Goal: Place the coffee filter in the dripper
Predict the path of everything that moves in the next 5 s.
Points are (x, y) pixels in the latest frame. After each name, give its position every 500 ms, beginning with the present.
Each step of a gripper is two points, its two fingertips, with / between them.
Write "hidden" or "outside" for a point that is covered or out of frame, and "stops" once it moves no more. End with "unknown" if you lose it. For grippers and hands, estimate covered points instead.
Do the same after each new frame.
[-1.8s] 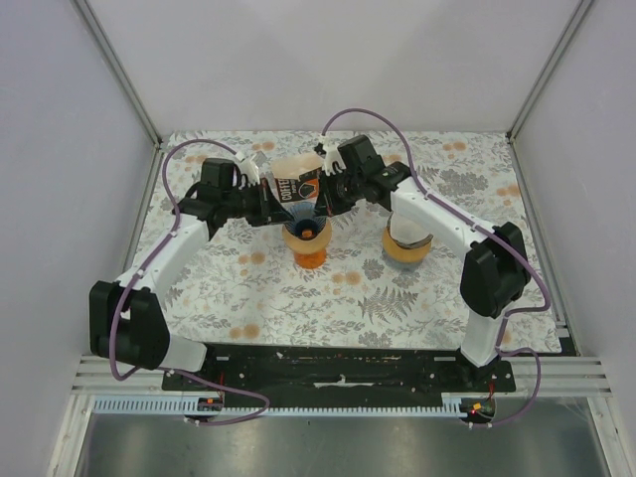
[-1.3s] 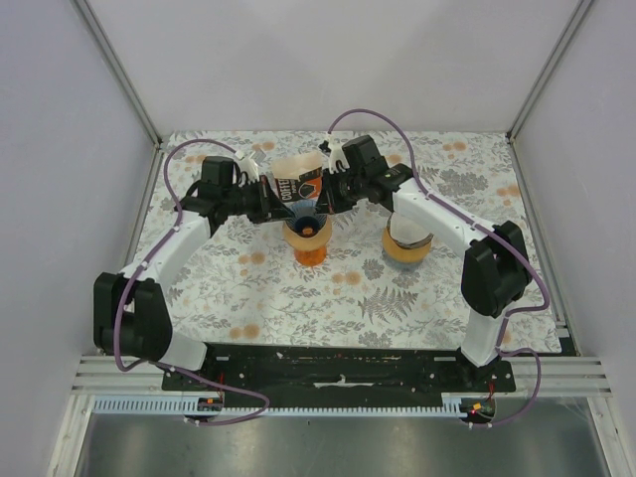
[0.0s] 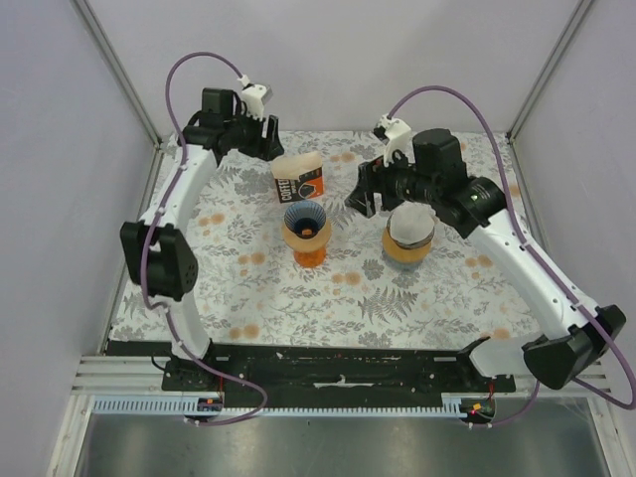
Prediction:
orange coffee filter box: (298, 179) (298, 179) (296, 175) (281, 153) (257, 164) (229, 199) (233, 217) (239, 229) stops
robot's left gripper: (264, 144)/(283, 151) (272, 156)/(286, 165) (280, 168)/(280, 168) (257, 124)/(257, 124) (225, 149)/(225, 149) (206, 182)/(206, 182) (215, 197)/(215, 197) (226, 209)/(226, 209) (234, 212)/(234, 212) (238, 211)/(238, 211) (243, 210)/(243, 210)
robot's right gripper: (346, 201)/(368, 187) (361, 219)/(384, 206) (364, 220)/(388, 207) (366, 217)/(390, 204) (350, 214)/(367, 193) (271, 209)/(278, 192) (245, 217)/(248, 208) (256, 238)/(261, 219) (250, 268)/(250, 237) (245, 263)/(245, 237) (248, 249)/(248, 249)

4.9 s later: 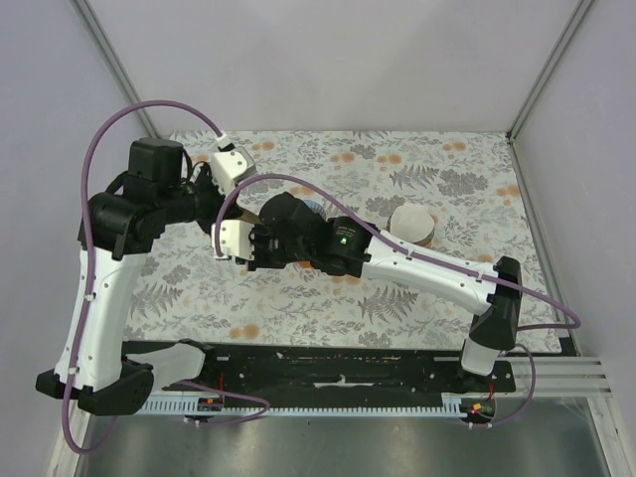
orange coffee filter box: (237, 230) (249, 240) (258, 246) (250, 241) (242, 237) (239, 234) (236, 232) (237, 237) (239, 243) (239, 248) (246, 262)
robot's left gripper: (243, 211)/(243, 211) (245, 215)/(245, 215) (245, 215)/(245, 215) (241, 212)/(241, 212) (239, 210)/(239, 210) (237, 209)/(237, 209) (239, 208)/(239, 208) (246, 224)/(246, 224) (246, 227)/(246, 227) (239, 222)/(239, 222) (243, 233)/(243, 233)
robot's right gripper: (247, 253)/(247, 247) (261, 235)/(261, 235) (269, 233)/(269, 233) (252, 268)/(254, 237) (239, 260)/(245, 232) (238, 256)/(243, 228) (238, 246)/(238, 246) (266, 234)/(266, 234) (254, 244)/(260, 220) (251, 228)/(251, 228) (264, 239)/(264, 239)

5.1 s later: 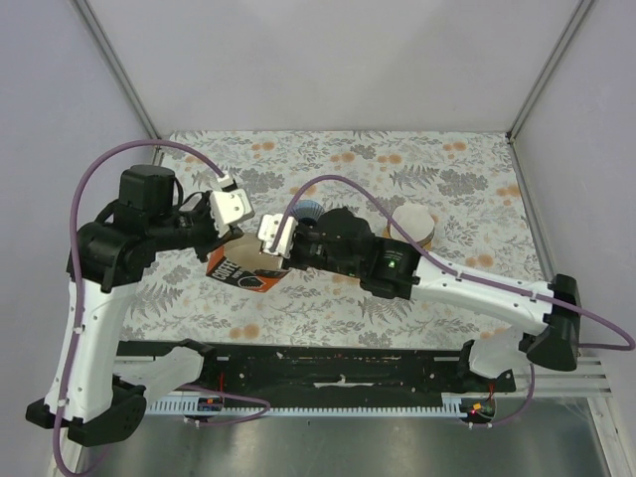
orange coffee filter box: (246, 263) (242, 267) (241, 266) (246, 255) (248, 248) (249, 247) (250, 244) (251, 242) (251, 243) (247, 243) (240, 242)
robot's left gripper: (243, 233)/(243, 233) (238, 237)/(238, 237) (231, 246)/(231, 246) (233, 230)/(240, 258) (246, 221)/(252, 241) (251, 234)/(253, 244) (245, 241)/(247, 256) (247, 224)/(251, 247) (250, 229)/(254, 256) (256, 244)/(257, 253) (254, 246)/(254, 246)
robot's right gripper: (265, 239)/(265, 239) (274, 248)/(282, 223) (266, 253)/(268, 243) (267, 248)/(267, 248) (270, 242)/(270, 242) (269, 243)/(269, 243) (268, 237)/(268, 237) (267, 239)/(267, 239) (269, 242)/(269, 242) (260, 235)/(260, 235) (259, 235)/(259, 235)

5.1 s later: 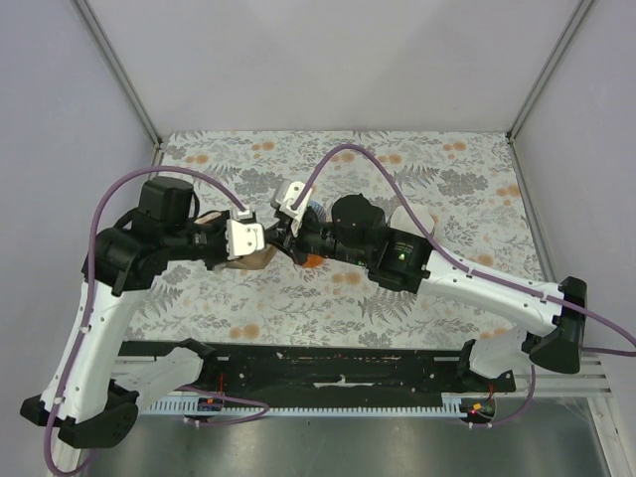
orange coffee filter box: (240, 241) (264, 216) (296, 179) (410, 145) (462, 158) (462, 199) stops
white paper coffee filter: hidden hidden (214, 157) (216, 162) (226, 177) (242, 198) (255, 210) (266, 220) (276, 212) (287, 213) (309, 272)
robot's left gripper: (254, 244)/(254, 244) (242, 200)/(242, 200) (205, 151)/(205, 151) (204, 148)/(204, 148) (230, 177)/(230, 177) (244, 190)/(244, 190) (259, 203)/(259, 203) (265, 213)/(265, 213) (265, 214)/(265, 214) (251, 194)/(268, 223) (261, 225)/(267, 251)
robot's right gripper: (260, 233)/(260, 233) (280, 208)/(280, 208) (323, 174)/(323, 174) (431, 131)/(431, 131) (487, 178)/(487, 178) (466, 195)/(492, 202) (384, 187)/(415, 161) (290, 251)/(293, 224) (272, 228)/(272, 228) (307, 218)/(307, 218) (335, 272)/(335, 272)

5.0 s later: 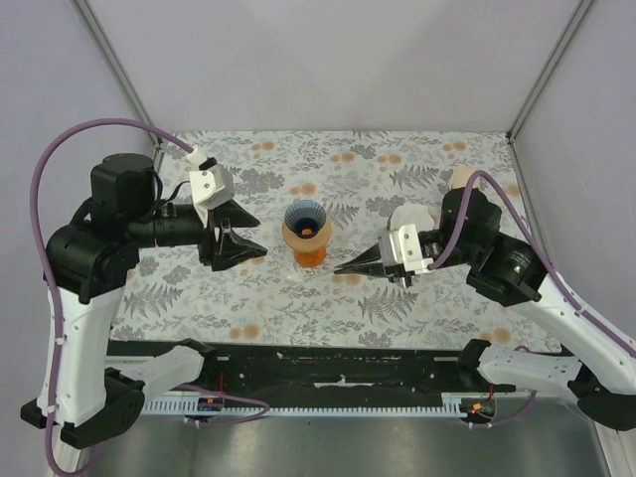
white paper coffee filter: (310, 273) (302, 262) (294, 252) (278, 251) (262, 250) (266, 252) (270, 254) hidden hidden hidden (266, 286)
robot's left gripper: (260, 224)/(267, 250) (276, 242)/(277, 268) (281, 258)/(281, 267) (269, 237)/(269, 237) (244, 244)/(244, 244) (254, 245)/(254, 245) (256, 244)/(256, 244) (248, 241)/(248, 241) (234, 243)/(234, 243) (252, 274)/(252, 274) (255, 282)/(255, 282)
robot's right gripper: (334, 270)/(334, 270) (322, 260)/(322, 260) (312, 246)/(312, 246) (315, 261)/(314, 219) (301, 238)/(307, 190) (264, 232)/(268, 195) (264, 248)/(263, 226) (275, 244)/(278, 216) (289, 237)/(293, 203) (274, 256)/(273, 229) (286, 276)/(280, 241)

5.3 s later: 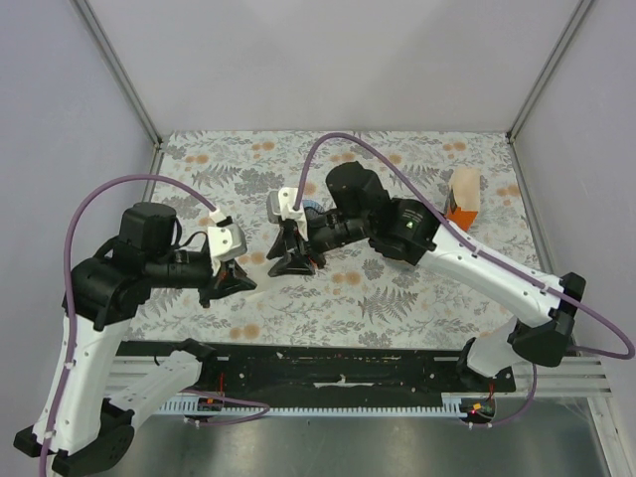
white paper coffee filter: (266, 286) (271, 267) (280, 253) (287, 249) (293, 242) (285, 247) (282, 252) (282, 255) stops
robot's left gripper: (257, 284)/(257, 284) (251, 263)/(256, 278) (261, 237)/(266, 272) (266, 238)/(267, 263) (270, 254)/(270, 254) (260, 260)/(260, 260) (258, 265)/(258, 265) stops
robot's right gripper: (269, 272)/(267, 258) (282, 260)/(282, 260) (289, 252)/(289, 252) (302, 247)/(302, 247) (296, 260)/(296, 245) (316, 264)/(317, 228) (296, 264)/(294, 235) (291, 258)/(291, 229) (291, 245)/(291, 244) (294, 247)/(294, 247) (297, 264)/(297, 252)

